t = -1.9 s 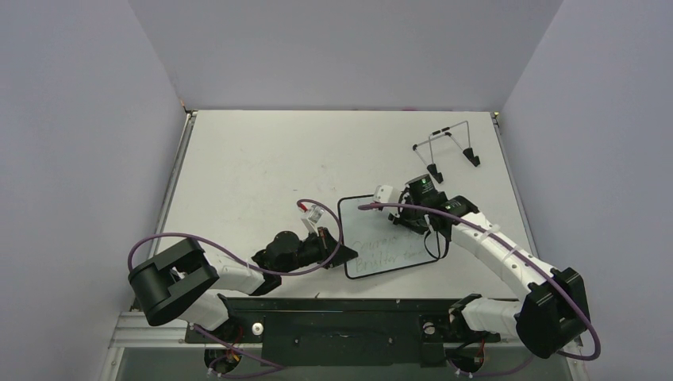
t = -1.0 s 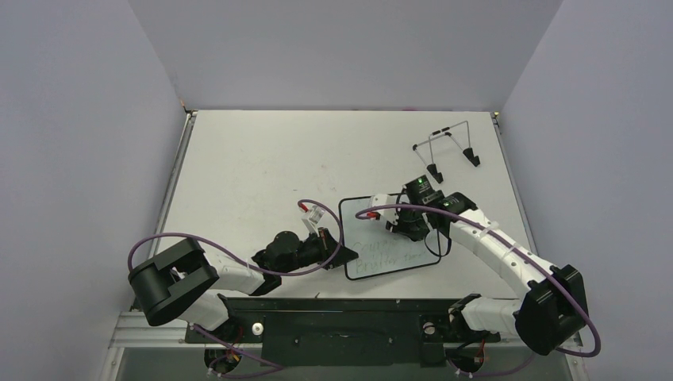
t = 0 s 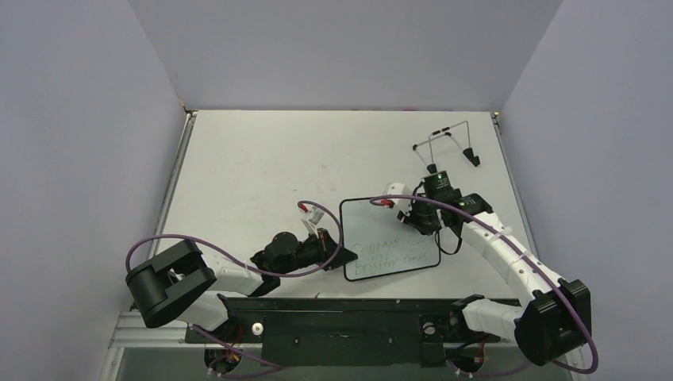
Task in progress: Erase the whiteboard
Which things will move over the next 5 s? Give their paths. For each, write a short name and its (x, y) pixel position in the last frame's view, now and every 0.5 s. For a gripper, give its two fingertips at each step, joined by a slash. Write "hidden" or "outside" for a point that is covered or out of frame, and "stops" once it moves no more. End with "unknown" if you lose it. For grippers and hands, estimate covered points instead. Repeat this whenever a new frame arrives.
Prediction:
robot's right gripper: (414, 224)/(416, 219) (421, 219)/(423, 213) (413, 232)/(414, 226) (406, 234)/(406, 228) (415, 223)/(417, 218) (411, 233)/(412, 227) (405, 235)/(405, 229) (413, 217)/(416, 212) (418, 240)/(419, 234) (410, 231)/(411, 225) (417, 225)/(419, 219)

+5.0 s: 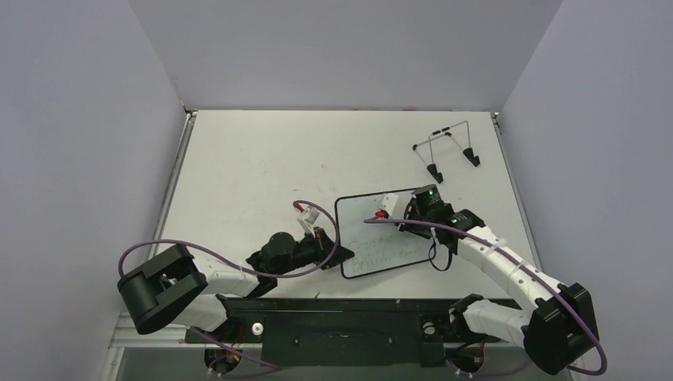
robot's right gripper: (416, 224)/(418, 218) (416, 229)/(418, 224) (416, 237)/(417, 232) (414, 237)/(415, 231) (421, 228)/(422, 222) (426, 228)/(429, 223) (412, 240)/(413, 234) (423, 225)/(425, 220) (420, 220)/(423, 215) (426, 230)/(427, 224) (429, 234)/(431, 229)

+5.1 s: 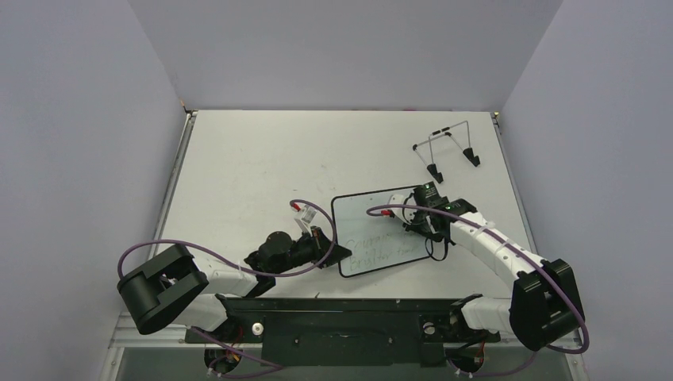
robot's right gripper: (430, 232)/(433, 226) (405, 239)/(405, 233) (402, 223)/(403, 217) (404, 216)/(406, 210) (360, 211)/(363, 206) (399, 213)/(403, 208) (427, 237)/(429, 231) (430, 238)/(431, 233) (429, 234)/(430, 228) (428, 236)/(428, 231) (450, 222)/(454, 219)

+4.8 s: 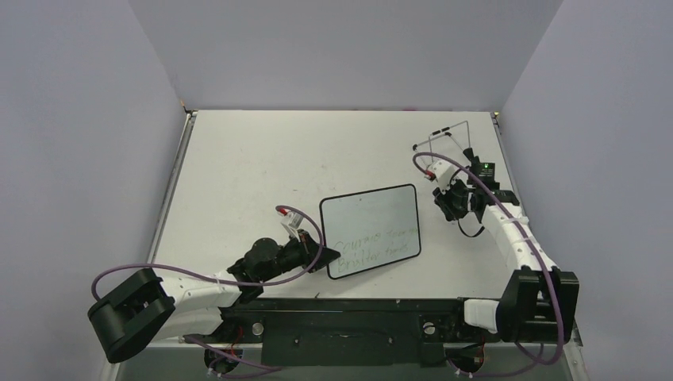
black-framed whiteboard: (370, 232) (370, 231) (371, 231) (374, 234) (380, 237) (382, 239) (386, 241) (376, 236) (354, 222) (345, 219) (343, 219)
robot's left gripper: (338, 251)/(339, 252) (337, 252)/(338, 252) (337, 252)/(338, 253) (338, 252)/(339, 254) (336, 253)/(337, 255) (335, 241)/(338, 247) (348, 236)/(350, 241) (346, 234)/(347, 235) (316, 224)/(317, 225) stops
robot's right gripper: (443, 209)/(447, 205) (448, 235)/(457, 229) (448, 224)/(464, 211) (404, 214)/(397, 180) (377, 218)/(376, 214) (379, 227)/(379, 225) (382, 228)/(381, 226) (383, 232)/(376, 205) (431, 209)/(449, 190) (448, 233)/(466, 225) (444, 235)/(459, 229)

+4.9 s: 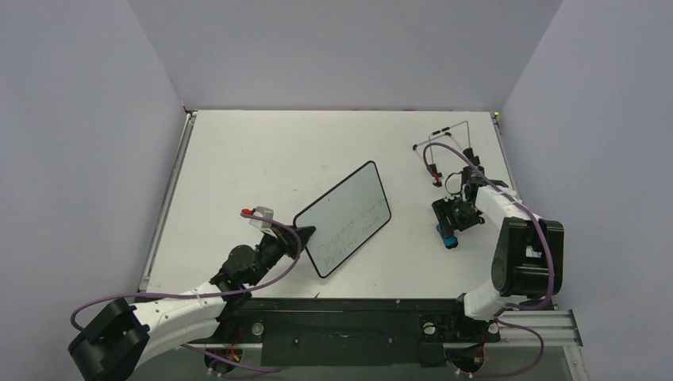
robot's right gripper: (444, 235)/(459, 229) (450, 222)/(467, 215) (443, 236)/(460, 229) (446, 232)/(449, 230) (369, 235)/(369, 230) (334, 252)/(333, 246) (335, 260)/(334, 254) (337, 265)/(336, 259) (341, 252)/(340, 245) stops

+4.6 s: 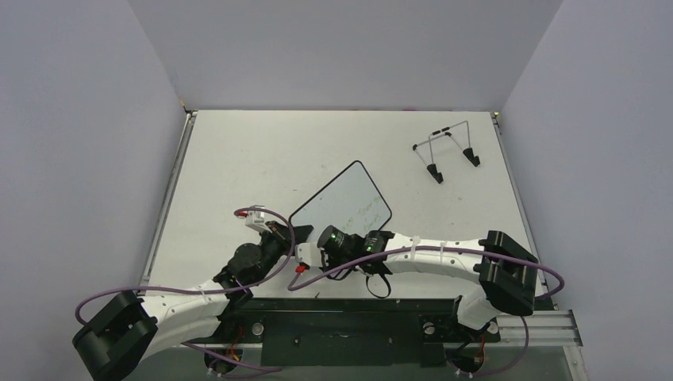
robot's right gripper: (341, 253)/(340, 247) (340, 253)/(340, 247) (401, 212)/(404, 206) (439, 230)/(443, 227) (439, 231)/(451, 223) (438, 227)/(452, 216) (440, 235)/(450, 221) (440, 235)/(448, 221) (441, 227)/(444, 222) (425, 223)/(426, 218) (345, 243)/(344, 237)

